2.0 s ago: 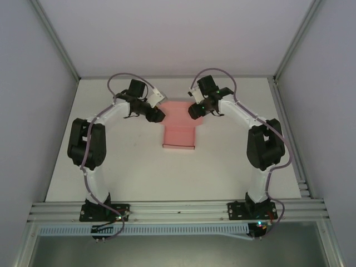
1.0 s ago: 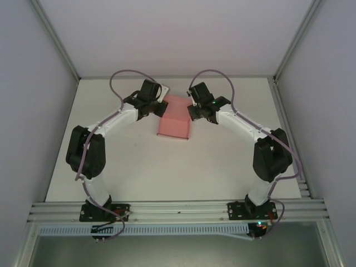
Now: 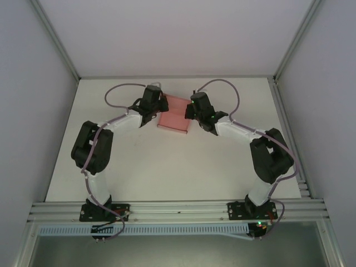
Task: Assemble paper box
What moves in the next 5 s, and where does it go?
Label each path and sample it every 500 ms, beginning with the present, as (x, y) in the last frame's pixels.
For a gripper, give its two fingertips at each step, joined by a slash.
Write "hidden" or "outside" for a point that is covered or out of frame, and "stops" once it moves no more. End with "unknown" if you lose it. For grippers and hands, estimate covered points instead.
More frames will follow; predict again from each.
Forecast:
pink paper box: (175, 115) (175, 121) (174, 127) (174, 133) (175, 133) (175, 135) (173, 135) (171, 135) (171, 133) (178, 129) (184, 128)
robot's left gripper: (165, 99)/(166, 99) (164, 112)/(166, 112) (156, 115)/(173, 116) (144, 119)/(162, 117) (158, 128)/(167, 126) (162, 128)/(165, 127) (159, 129)/(160, 128) (158, 129)/(159, 128) (157, 129)/(159, 128) (147, 109)/(159, 110) (175, 120)/(186, 140)
robot's right gripper: (189, 105)/(189, 105) (189, 116)/(189, 116) (190, 125)/(190, 125) (190, 132)/(192, 132) (190, 140)/(199, 138) (190, 143)/(208, 140) (192, 135)/(208, 140) (181, 128)/(191, 135) (179, 127)/(182, 131) (185, 122)/(189, 125) (196, 119)/(198, 126)

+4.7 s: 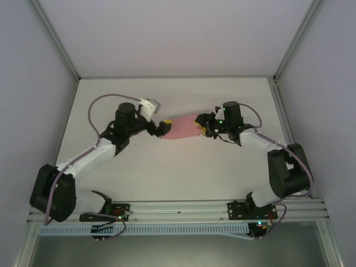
pink paper box: (182, 127) (185, 129) (188, 131) (188, 132) (177, 142) stops
robot's left gripper: (156, 107)/(171, 118) (174, 122)/(183, 141) (175, 126)/(181, 138) (176, 129)/(179, 137) (165, 140)/(167, 147) stops
robot's right gripper: (193, 120)/(196, 125) (196, 123)/(199, 130) (197, 122)/(199, 129) (206, 106)/(215, 120) (194, 127)/(204, 117) (187, 136)/(193, 129) (190, 131)/(191, 130) (188, 131)/(188, 131) (188, 130)/(188, 130) (190, 133)/(190, 133) (190, 136)/(190, 136)

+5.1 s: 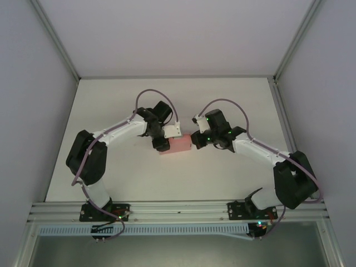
robot's left gripper: (165, 137)/(168, 146) (164, 127)/(171, 144) (149, 130)/(162, 138) (153, 134)/(160, 138) (159, 133)/(159, 133) (159, 136)/(159, 136) (159, 136)/(159, 136) (159, 139)/(159, 139) (161, 141)/(161, 141) (163, 142)/(163, 142) (154, 145)/(166, 148)
robot's right gripper: (191, 136)/(191, 136) (191, 136)/(191, 136) (191, 136)/(191, 136) (190, 135)/(190, 135) (191, 136)/(191, 136) (190, 137)/(190, 137) (189, 138)/(189, 138) (189, 139)/(189, 138) (186, 141)/(191, 140) (184, 131)/(201, 131) (190, 137)/(198, 139)

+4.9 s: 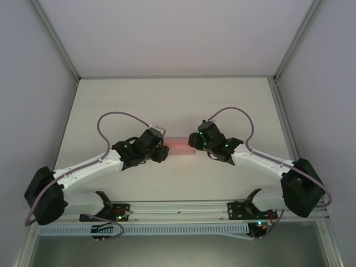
pink paper box: (178, 146) (177, 146) (177, 146) (176, 147) (175, 147) (175, 144) (175, 144) (175, 144) (176, 141) (178, 138) (179, 135)
robot's left gripper: (157, 145)/(167, 148) (144, 132)/(163, 131) (157, 141)/(163, 139) (160, 141)/(161, 141) (159, 142)/(160, 142) (148, 129)/(164, 129) (126, 114)/(145, 111) (118, 119)/(137, 115) stops
robot's right gripper: (190, 137)/(199, 138) (190, 137)/(198, 138) (189, 137)/(196, 139) (190, 139)/(192, 139) (189, 141)/(191, 140) (185, 131)/(196, 128) (171, 140)/(179, 122) (171, 148)/(172, 131) (175, 137)/(175, 129) (178, 132)/(177, 123) (175, 144)/(175, 125)

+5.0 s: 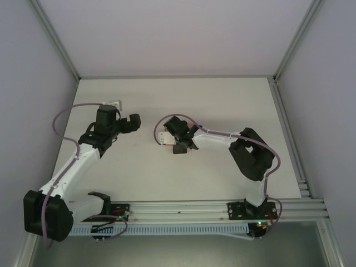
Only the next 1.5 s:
robot's left gripper: (116, 118)/(135, 115) (111, 115)/(131, 111) (98, 126)/(118, 123) (94, 126)/(114, 123)
robot's right gripper: (176, 144)/(175, 125) (179, 124)/(190, 105) (236, 130)/(256, 130) (240, 123)/(259, 125)

